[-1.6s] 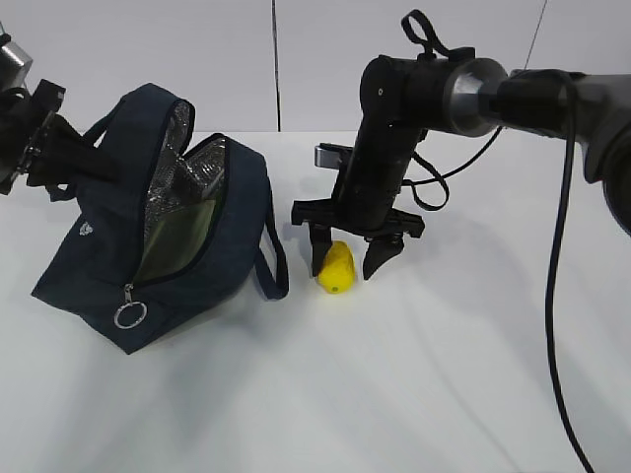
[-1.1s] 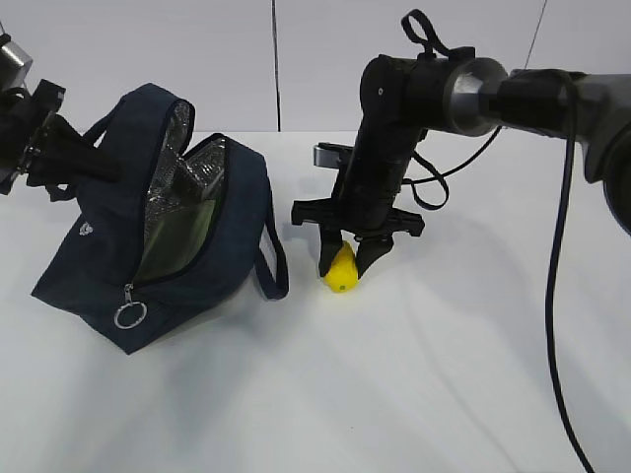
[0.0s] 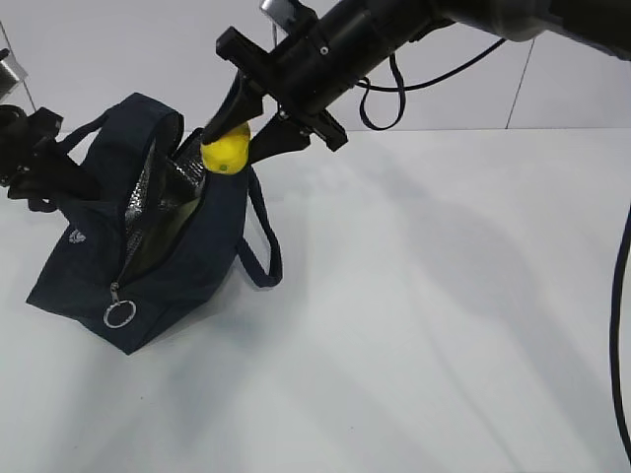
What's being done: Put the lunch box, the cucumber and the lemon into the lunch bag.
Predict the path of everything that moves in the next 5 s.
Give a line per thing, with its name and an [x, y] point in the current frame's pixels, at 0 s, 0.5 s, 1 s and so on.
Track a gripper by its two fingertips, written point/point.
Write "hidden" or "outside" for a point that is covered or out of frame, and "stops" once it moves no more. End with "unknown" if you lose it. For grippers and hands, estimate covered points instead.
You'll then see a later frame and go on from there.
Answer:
yellow lemon: [226, 148] [204, 173] [181, 198] [163, 220] [160, 224] [160, 223] [159, 224] [160, 225] hidden hidden hidden
navy lunch bag: [150, 228] [150, 228] [150, 228] [151, 227] [154, 226] [154, 226] [154, 226] [155, 224] [196, 199] [273, 155] [306, 175]
robot's left gripper: [97, 196]/[97, 196] [94, 195]/[94, 195] [94, 195]/[94, 195] [101, 189]/[101, 189] [103, 186]/[104, 185] [103, 185]/[104, 185] [103, 184]/[103, 184] [105, 182]/[105, 182] [156, 145]/[156, 145] [234, 114]/[234, 114] [270, 150]/[270, 150]
robot's right gripper: [214, 142]/[240, 160] [172, 172]/[200, 189] [159, 157]/[204, 187] [155, 163]/[200, 191] [212, 138]/[253, 150] [241, 177]/[280, 183] [233, 189]/[272, 197] [254, 193]/[255, 193] [273, 161]/[273, 161] [317, 82]/[317, 82] [339, 97]/[340, 97]

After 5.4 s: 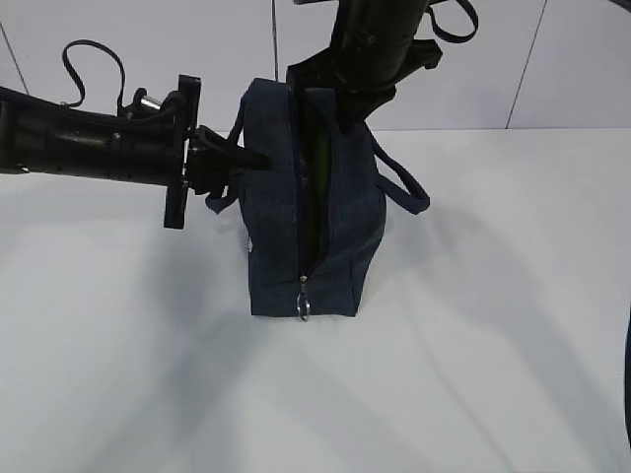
navy lunch bag: [311, 199] [311, 210] [307, 216] stops
robot's left gripper: [272, 170]/[273, 170] [272, 176]/[272, 176] [255, 192]/[258, 183] [246, 168]/[252, 138] [244, 145]/[249, 113] [189, 124]/[196, 92] [110, 136]/[123, 120] [91, 111]/[104, 95] [85, 103]/[98, 87] stops
robot's right gripper: [345, 124]/[345, 124] [336, 135]/[340, 134] [315, 139]/[337, 135] [299, 135]/[335, 131] [307, 121]/[343, 116] [317, 70]/[357, 65] [371, 60]/[414, 51] [436, 117]/[478, 100] [489, 226]/[531, 200] [461, 247]/[502, 224] [394, 292]/[428, 270]

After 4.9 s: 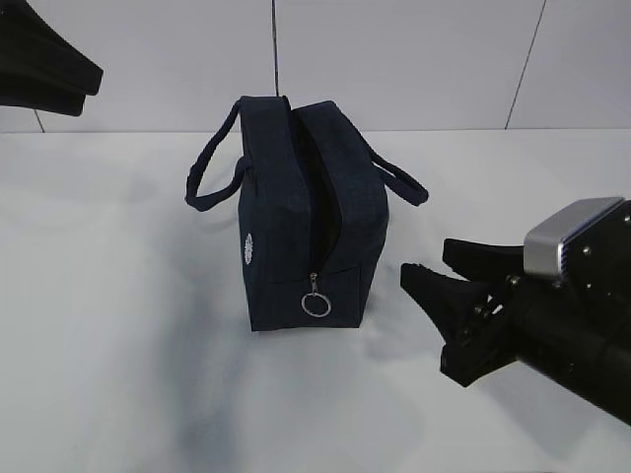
robot's right gripper: [409, 275]/[444, 253] [367, 367]/[395, 340] [335, 355]/[362, 329] [322, 336]/[349, 313] [306, 315]/[333, 294] [297, 337]/[322, 313] [283, 314]/[309, 291] [281, 324]/[305, 302] [283, 318]/[308, 297] [281, 309]/[306, 288] [286, 306]/[302, 292]

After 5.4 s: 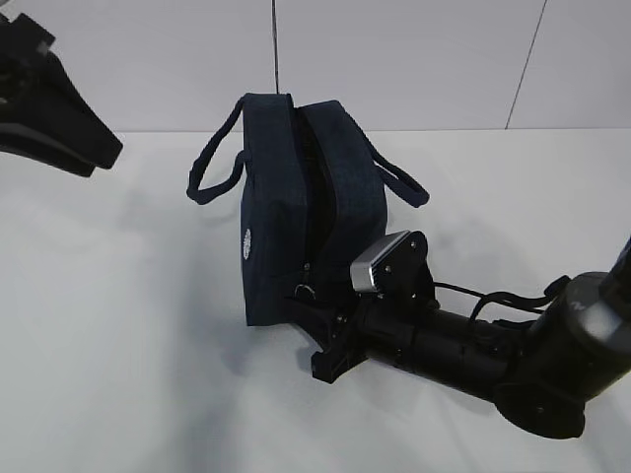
robot's left gripper: [98, 166]/[115, 160] [115, 207]/[132, 210] [122, 275]/[139, 280] [191, 277]/[209, 286] [215, 276]/[239, 292] [234, 285]/[256, 302] [259, 291]/[279, 308] [272, 291]/[272, 291] [274, 290]/[274, 290] stops
robot's right gripper: [288, 307]/[301, 295] [291, 304]/[298, 298] [294, 304]/[294, 304] [302, 322]/[302, 322] [302, 322]/[302, 322] [305, 318]/[305, 318] [305, 319]/[305, 319] [305, 318]/[305, 318] [303, 294]/[303, 294] [314, 295]/[314, 295] [323, 270]/[323, 270]

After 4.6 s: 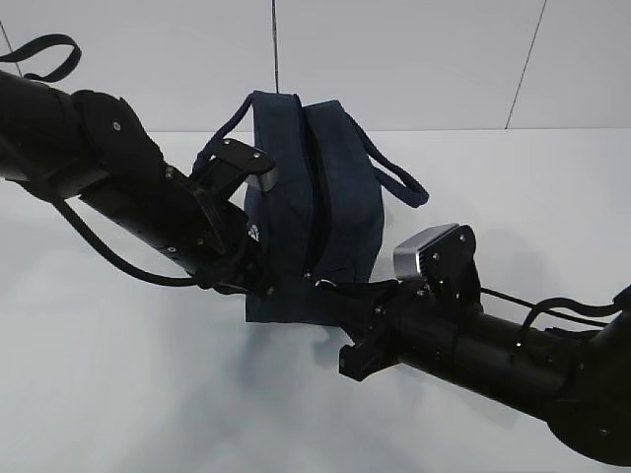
robot's left gripper: [275, 287]/[275, 287] [277, 285]/[277, 285] [278, 285]/[278, 285] [279, 285]/[279, 285] [280, 283]/[280, 283] [281, 279]/[281, 279] [282, 278]/[282, 278] [283, 276]/[283, 276] [283, 274]/[283, 274] [283, 273]/[283, 273] [295, 276]/[295, 276]
robot's right gripper: [319, 296]/[319, 296] [323, 265]/[323, 265] [325, 247]/[325, 247] [324, 217]/[324, 217] [325, 190]/[325, 190] [320, 150]/[320, 150] [327, 137]/[327, 137] [320, 119]/[320, 119] [314, 106]/[314, 106] [308, 90]/[308, 90] [306, 94]/[306, 94]

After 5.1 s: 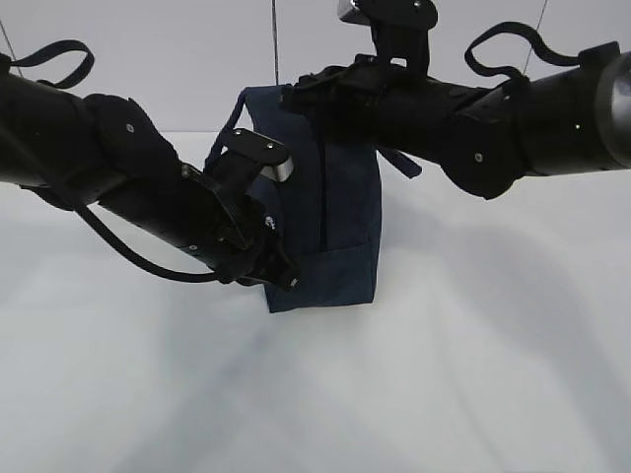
navy lunch bag: [315, 199] [315, 200] [317, 202] [319, 204] [321, 206] [322, 206] [320, 206] [309, 206] [298, 205] [286, 207] [270, 216]
robot's left gripper: [296, 276]/[296, 276] [295, 277]/[295, 277] [291, 285]/[291, 285] [288, 291]/[288, 291] [294, 295]/[294, 295] [276, 277]/[291, 286] [256, 200]/[276, 201] [257, 152]/[289, 146] [284, 150]/[313, 145] [242, 156]/[243, 156] [235, 179]/[236, 180]
robot's right gripper: [305, 91]/[305, 91] [298, 67]/[298, 67] [312, 63]/[312, 63] [314, 58]/[314, 58] [317, 59]/[317, 59] [319, 63]/[319, 63] [319, 62]/[319, 62] [319, 62]/[319, 62] [319, 62]/[319, 62] [315, 63]/[315, 63] [314, 65]/[314, 65]

